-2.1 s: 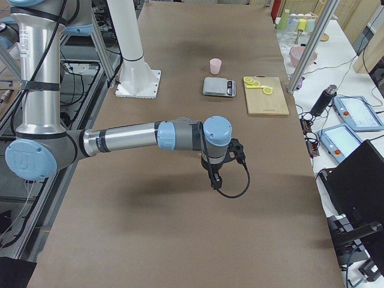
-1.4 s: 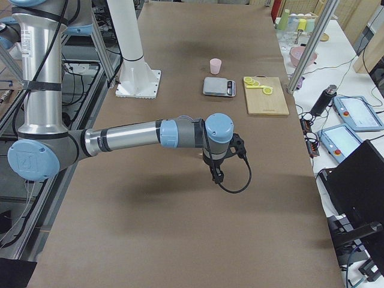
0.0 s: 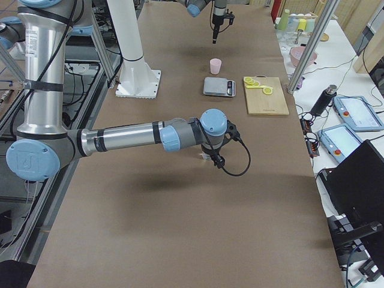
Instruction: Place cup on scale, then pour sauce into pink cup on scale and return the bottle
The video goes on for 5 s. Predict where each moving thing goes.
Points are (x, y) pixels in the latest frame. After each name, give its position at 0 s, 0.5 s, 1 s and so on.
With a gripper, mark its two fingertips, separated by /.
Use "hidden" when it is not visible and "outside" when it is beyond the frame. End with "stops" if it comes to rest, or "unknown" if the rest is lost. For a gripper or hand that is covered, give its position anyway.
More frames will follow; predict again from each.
pink cup: (215, 66) (215, 66) (215, 66) (215, 66) (215, 66) (215, 68) (217, 72) (218, 75) stops
robot's left gripper: (215, 39)/(213, 45) (213, 50)/(212, 56) (215, 54)/(214, 60) (213, 57)/(213, 63) (213, 61)/(212, 64) (215, 62)/(215, 62) (221, 65)/(221, 65) (218, 70)/(218, 70) (215, 73)/(215, 73) (215, 72)/(215, 74) (219, 59)/(220, 66)
robot's right gripper: (204, 148)/(216, 164) (200, 152)/(212, 168) (200, 155)/(212, 171) (200, 154)/(211, 171) (201, 154)/(212, 170) (201, 154)/(212, 170) (201, 154)/(212, 170) (201, 153)/(212, 169) stops

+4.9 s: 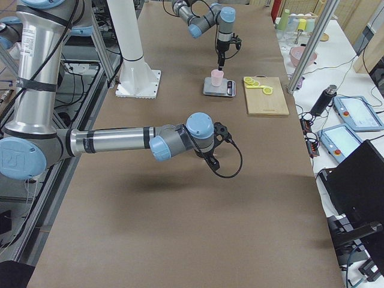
robot's left gripper: (219, 64)/(219, 70) (219, 48)/(220, 54) (221, 39)/(223, 45) (223, 25)/(225, 32) (224, 23)/(225, 30) stops
robot's right gripper: (200, 151)/(213, 166) (197, 151)/(210, 165) (196, 164)/(210, 177) (195, 161)/(210, 173) (196, 154)/(209, 166) (200, 154)/(212, 168) (200, 157)/(212, 170) (197, 150)/(209, 162) (195, 147)/(207, 159) (199, 145)/(210, 157) (201, 144)/(212, 155)

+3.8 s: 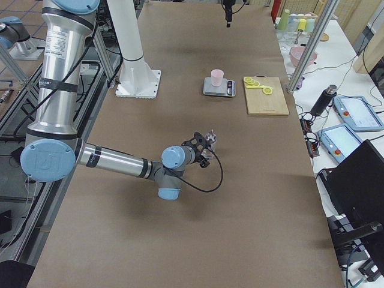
clear glass sauce bottle: (209, 146) (209, 146) (209, 146) (209, 146) (209, 146) (209, 146) (209, 146) (209, 146) (211, 143) (215, 138) (219, 133)
robot's right gripper: (196, 148)/(207, 160) (197, 146)/(208, 158) (200, 145)/(211, 156) (203, 143)/(214, 154) (205, 141)/(216, 152) (206, 141)/(217, 151) (205, 142)/(216, 153) (205, 144)/(215, 154) (206, 142)/(216, 151) (209, 139)/(217, 147) (216, 132)/(224, 139)

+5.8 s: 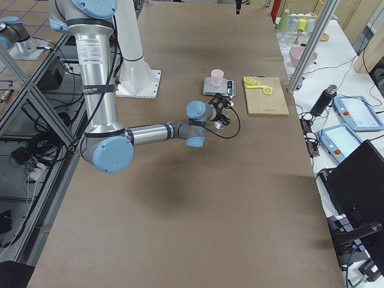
clear glass sauce bottle: (223, 114) (218, 100) (216, 93) (215, 90) (214, 88) (214, 86) (214, 86) (215, 85) (216, 84) (218, 82) (219, 81)
robot's right gripper: (221, 113)/(229, 120) (216, 103)/(224, 107) (211, 94)/(219, 96) (209, 92)/(216, 93) (211, 92)/(218, 92) (211, 93)/(219, 92) (212, 92)/(220, 90) (213, 91)/(221, 88) (214, 90)/(223, 87) (215, 90)/(225, 86) (216, 89)/(226, 84)

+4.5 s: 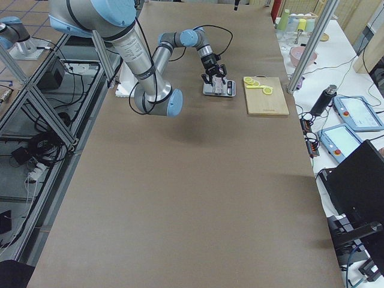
clear glass sauce bottle: (218, 82) (219, 81) (220, 80) (220, 79) (219, 80) (217, 87) (221, 96) (224, 104) (225, 114) (224, 126) (223, 139)
robot's right gripper: (215, 90)/(224, 86) (216, 89)/(226, 84) (217, 88)/(227, 83) (218, 87)/(228, 82) (218, 87)/(227, 82) (214, 92)/(223, 88) (218, 94)/(227, 94) (221, 107)/(229, 110) (222, 118)/(229, 125) (225, 133)/(231, 141) (222, 140)/(229, 148)

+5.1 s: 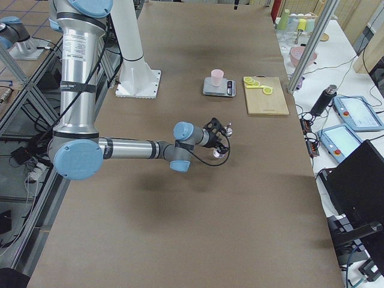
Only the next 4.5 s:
clear glass sauce bottle: (223, 142) (220, 143) (218, 144) (216, 145) (214, 145) stops
robot's left gripper: (235, 6)/(234, 11) (235, 6)/(234, 11) (236, 5)/(234, 10) (236, 5)/(234, 10) (236, 5)/(234, 10) (235, 4)/(233, 9) outside/(234, 4) outside outside outside
robot's right gripper: (222, 141)/(228, 149) (219, 142)/(226, 150) (217, 142)/(224, 150) (211, 142)/(221, 154) (198, 152)/(208, 166) (202, 178)/(209, 195) (230, 192)/(235, 212) (233, 199)/(239, 221) (225, 190)/(231, 212) (220, 192)/(228, 214)

